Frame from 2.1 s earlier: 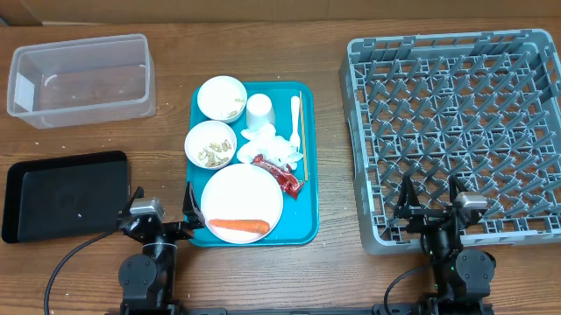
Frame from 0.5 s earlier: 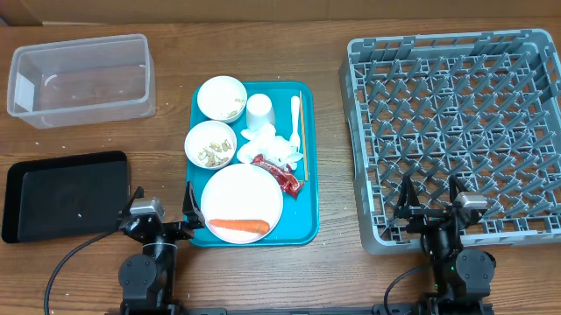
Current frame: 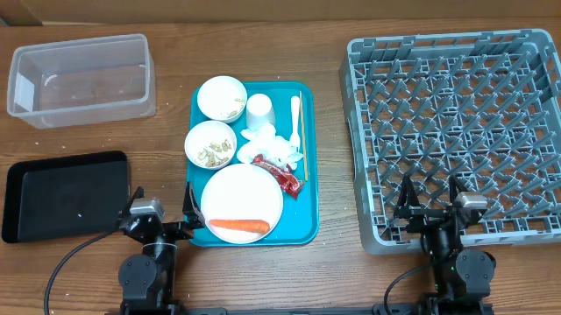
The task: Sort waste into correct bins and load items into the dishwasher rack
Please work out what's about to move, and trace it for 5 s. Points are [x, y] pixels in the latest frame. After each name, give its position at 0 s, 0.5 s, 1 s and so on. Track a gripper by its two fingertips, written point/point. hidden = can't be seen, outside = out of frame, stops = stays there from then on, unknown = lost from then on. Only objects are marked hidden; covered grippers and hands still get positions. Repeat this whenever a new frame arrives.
orange carrot: [240, 226] [240, 226] [240, 226] [240, 226] [240, 226] [240, 226] [240, 226] [240, 226] [240, 225] [242, 219] [244, 214]
robot's left gripper: [142, 188]/[188, 183] [193, 187]/[222, 192] [173, 181]/[212, 180] [174, 192]/[219, 179] [217, 234]/[244, 194] [225, 238]/[246, 199] [229, 233]/[251, 196] [233, 233]/[254, 197] [233, 235]/[254, 199] [235, 224]/[251, 196] [239, 220]/[249, 201]

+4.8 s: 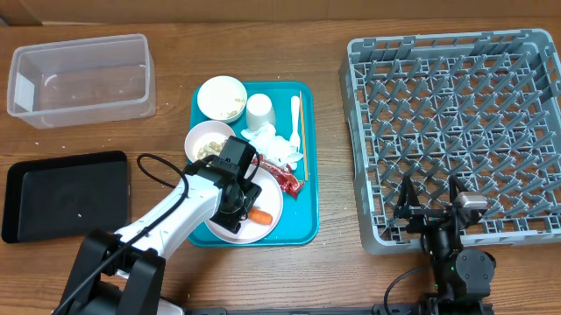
orange carrot: [245, 213] [243, 217] [244, 217] [236, 218] [178, 203] [108, 183] [96, 200] [84, 217] [80, 224] stops
robot's left gripper: [237, 222]/[250, 199] [238, 225]/[249, 205] [242, 223]/[249, 211] [239, 220]/[242, 215] [210, 199]/[214, 194] [108, 185]/[110, 178] [71, 211]/[74, 196] [70, 209]/[82, 173] [141, 165]/[159, 129] [218, 170]/[256, 149] [250, 165]/[283, 137]

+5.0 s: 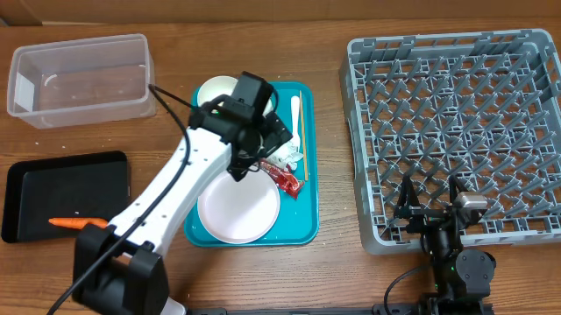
red wrapper: [279, 176] [279, 176] [280, 176] [281, 175] [281, 174] [278, 172] [275, 169] [251, 149] [169, 101] [137, 94] [121, 99]
crumpled white napkin: [265, 146] [265, 146] [265, 146] [265, 146] [265, 145] [264, 143] [264, 141] [241, 125] [154, 79] [122, 73] [107, 79]
robot's left gripper: [250, 165]/[283, 137] [262, 176]/[289, 148] [269, 175]/[284, 160] [270, 174]/[279, 166] [274, 168]/[277, 165] [277, 165]/[277, 165] [273, 154]/[273, 154] [243, 132]/[243, 132] [154, 82]/[154, 82] [72, 59]/[72, 59] [71, 56]/[71, 54]

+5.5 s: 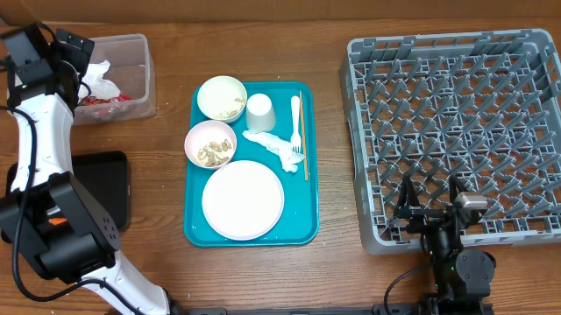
robot's left gripper: [71, 81]/[83, 41] [114, 84]/[127, 50] [209, 109]/[248, 85] [261, 152]/[299, 128] [263, 160]/[297, 137] [258, 154]/[290, 132] [262, 151]/[294, 130] [260, 156]/[292, 135] [268, 154]/[287, 141] [271, 154]/[277, 150] [271, 150]/[271, 150]

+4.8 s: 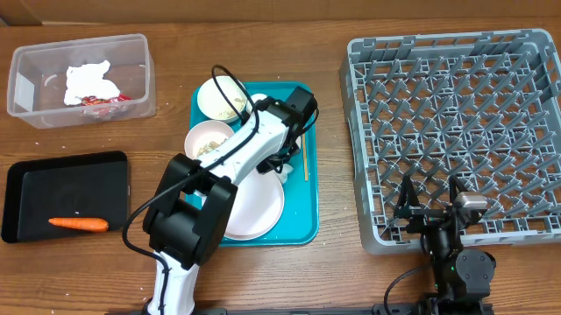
twisted white napkin: [275, 161] [278, 145] [186, 80] [107, 69] [105, 93] [107, 97] [106, 96] hidden hidden hidden hidden
robot's left gripper: [268, 161]/[268, 161] [271, 139]/[271, 139] [164, 63]/[164, 63] [73, 77]/[94, 46] [100, 85]/[124, 49] [117, 82]/[140, 67] [131, 92]/[131, 92] [131, 100]/[131, 100] [131, 102]/[132, 102] [128, 88]/[128, 88] [134, 107]/[134, 107]

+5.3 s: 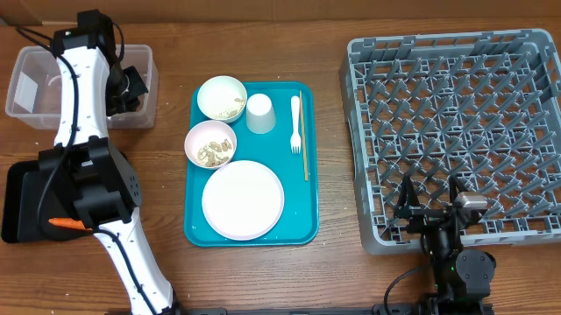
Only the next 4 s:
robot's left gripper: [134, 109]/[134, 109] [103, 96]/[143, 71] [174, 108]/[217, 94] [226, 113]/[271, 112] [237, 103]/[281, 106] [240, 76]/[282, 81] [247, 102]/[285, 111] [249, 110]/[280, 117] [248, 114]/[272, 120]

